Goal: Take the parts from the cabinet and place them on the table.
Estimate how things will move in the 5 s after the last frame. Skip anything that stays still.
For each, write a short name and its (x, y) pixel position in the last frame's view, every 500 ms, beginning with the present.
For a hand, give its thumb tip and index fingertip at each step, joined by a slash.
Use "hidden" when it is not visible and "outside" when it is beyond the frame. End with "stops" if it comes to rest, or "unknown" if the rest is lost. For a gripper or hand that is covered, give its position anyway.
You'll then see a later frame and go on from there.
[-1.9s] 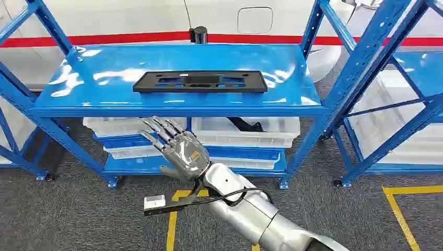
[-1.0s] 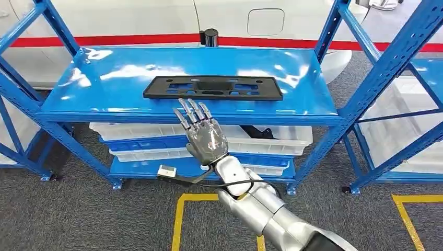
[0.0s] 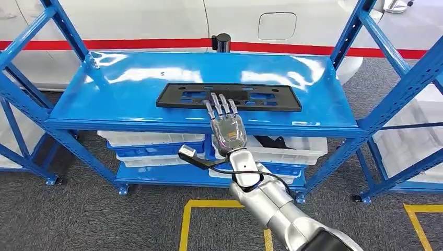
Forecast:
black plastic license plate bracket: (229, 97) (244, 98) (241, 98) (240, 98) (241, 98) (242, 98) (239, 99) (234, 105) (237, 109) (241, 110) (240, 111)
right robot hand: (214, 137)/(206, 102) (230, 133)/(223, 98) (242, 127)/(237, 92) (247, 125)/(243, 90) (244, 124)/(240, 89) (241, 123)/(237, 88) (239, 123)/(235, 88) (238, 125)/(235, 91) (236, 126)/(233, 93) (235, 125)/(231, 95) (235, 121)/(231, 100)

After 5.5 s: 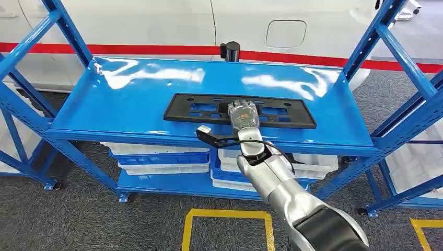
black plastic license plate bracket: (239, 111) (231, 109) (150, 98) (96, 104) (54, 116) (92, 83) (170, 76) (191, 78) (199, 86) (205, 93) (209, 101)
right robot hand: (235, 117)/(232, 105) (226, 115)/(221, 103) (157, 121)/(152, 98) (106, 128)/(104, 101) (64, 135)/(63, 107) (101, 111)/(111, 85) (170, 101)/(193, 89) (190, 99)/(214, 92) (199, 108)/(222, 103) (206, 118)/(228, 114) (209, 128)/(231, 123)

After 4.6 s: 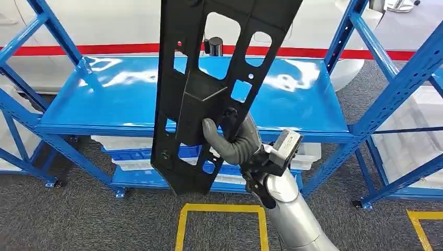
black plastic license plate bracket: (206, 95) (210, 103) (212, 110) (212, 115) (213, 121) (210, 122) (212, 125) (197, 130) (192, 125) (196, 134) (187, 145)
right robot hand: (207, 120)/(229, 116) (209, 130)/(231, 124) (210, 139)/(232, 133) (211, 148)/(233, 142) (211, 157)/(233, 151) (208, 159)/(229, 152) (208, 161)/(229, 154) (199, 167)/(221, 157) (195, 162)/(217, 153) (199, 171)/(221, 161) (194, 184)/(215, 172)

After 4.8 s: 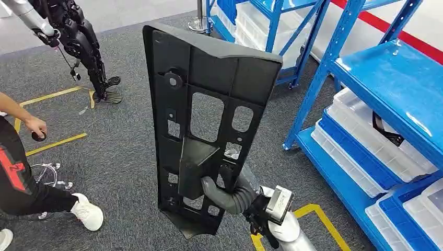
black plastic license plate bracket: (202, 141) (166, 150) (129, 151) (114, 148) (120, 152) (135, 145) (173, 142) (199, 139) (201, 138) (202, 137) (205, 135)
right robot hand: (206, 179)/(226, 170) (176, 191)/(198, 175) (149, 195)/(170, 174) (137, 192)/(159, 170) (141, 194)/(163, 172) (155, 189)/(176, 168) (184, 183)/(206, 167) (202, 179)/(225, 168) (204, 178)/(227, 167) (205, 176)/(228, 164) (208, 174)/(230, 163)
human hand on the right: (42, 136)/(46, 137) outside (118, 100)/(122, 102) outside (190, 78)/(193, 82) (217, 77)/(220, 80) outside outside (332, 104)/(334, 107) (373, 126)/(376, 130) (408, 150)/(412, 154)
human hand on the left: outside outside outside outside (78, 0)/(83, 3) outside outside outside outside (363, 0)/(369, 3) (392, 0)/(399, 3)

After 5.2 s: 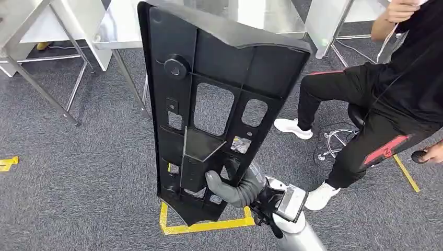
black plastic license plate bracket: (207, 135) (206, 135) (206, 135) (206, 135) (203, 133) (198, 128) (185, 120) (187, 116) (213, 115) (224, 115) (224, 115)
right robot hand: (210, 173)/(231, 163) (208, 173)/(230, 163) (207, 173)/(230, 163) (206, 173)/(229, 164) (205, 171)/(227, 162) (200, 168)/(222, 159) (187, 163)/(210, 153) (189, 157)/(211, 148) (212, 151)/(234, 145) (221, 148)/(244, 143) (221, 147)/(244, 142)
human hand on the right: (421, 159)/(426, 163) (418, 160)/(424, 164) (423, 168)/(428, 172) (431, 180)/(437, 184) outside outside outside outside outside outside outside
human hand on the left: (411, 0)/(419, 3) (409, 1)/(418, 7) (417, 4)/(426, 12) (431, 9)/(440, 17) (441, 28)/(442, 35) (440, 44)/(442, 51) outside outside outside outside outside

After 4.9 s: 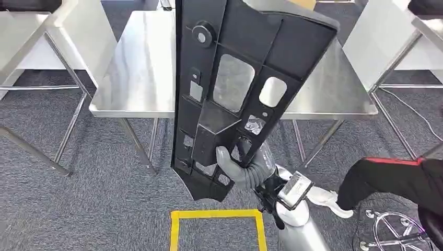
black plastic license plate bracket: (224, 115) (225, 113) (226, 112) (227, 109) (223, 93) (238, 92) (259, 95) (279, 101) (298, 115) (316, 129) (325, 135)
right robot hand: (221, 148)/(244, 143) (222, 146)/(245, 141) (223, 146)/(245, 141) (223, 143)/(245, 138) (216, 125)/(240, 111) (231, 117)/(249, 101) (251, 113)/(262, 97) (270, 110)/(278, 93) (286, 114)/(302, 93) (302, 118)/(327, 92) (302, 105)/(335, 78)

